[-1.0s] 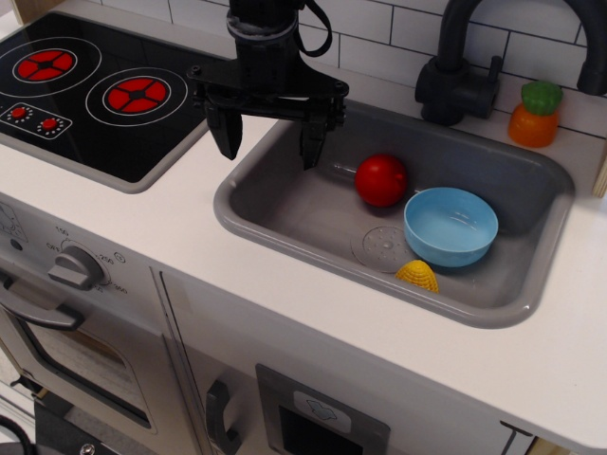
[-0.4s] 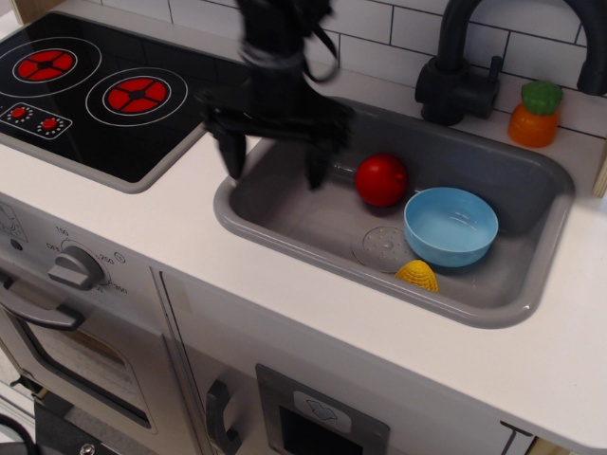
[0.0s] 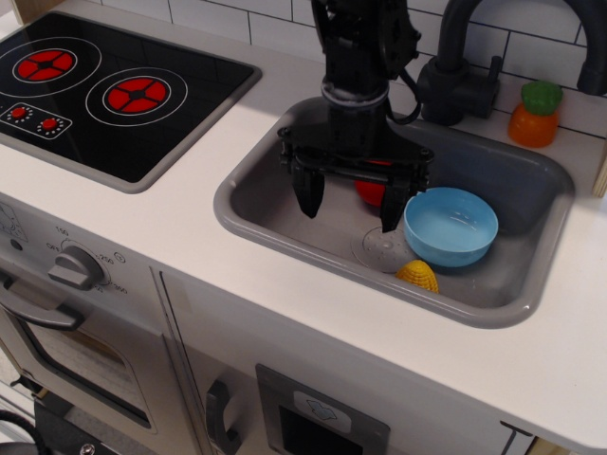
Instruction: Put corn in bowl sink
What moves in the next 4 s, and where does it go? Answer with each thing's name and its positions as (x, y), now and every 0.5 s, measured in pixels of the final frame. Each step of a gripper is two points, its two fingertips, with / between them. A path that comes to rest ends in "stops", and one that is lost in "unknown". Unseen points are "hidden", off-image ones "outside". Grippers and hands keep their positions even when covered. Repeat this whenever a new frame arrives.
yellow toy corn: (416, 283) (416, 283) (416, 283) (417, 283) (427, 228) (441, 188) (446, 198) (443, 219) (443, 224)
black robot gripper: (311, 217)/(386, 232) (368, 264)/(444, 285) (375, 291)/(453, 311) (384, 291)/(447, 308) (396, 242)/(456, 250) (412, 205)/(470, 209) (416, 214)/(473, 219) (412, 217)/(483, 223) (415, 200)/(490, 206)

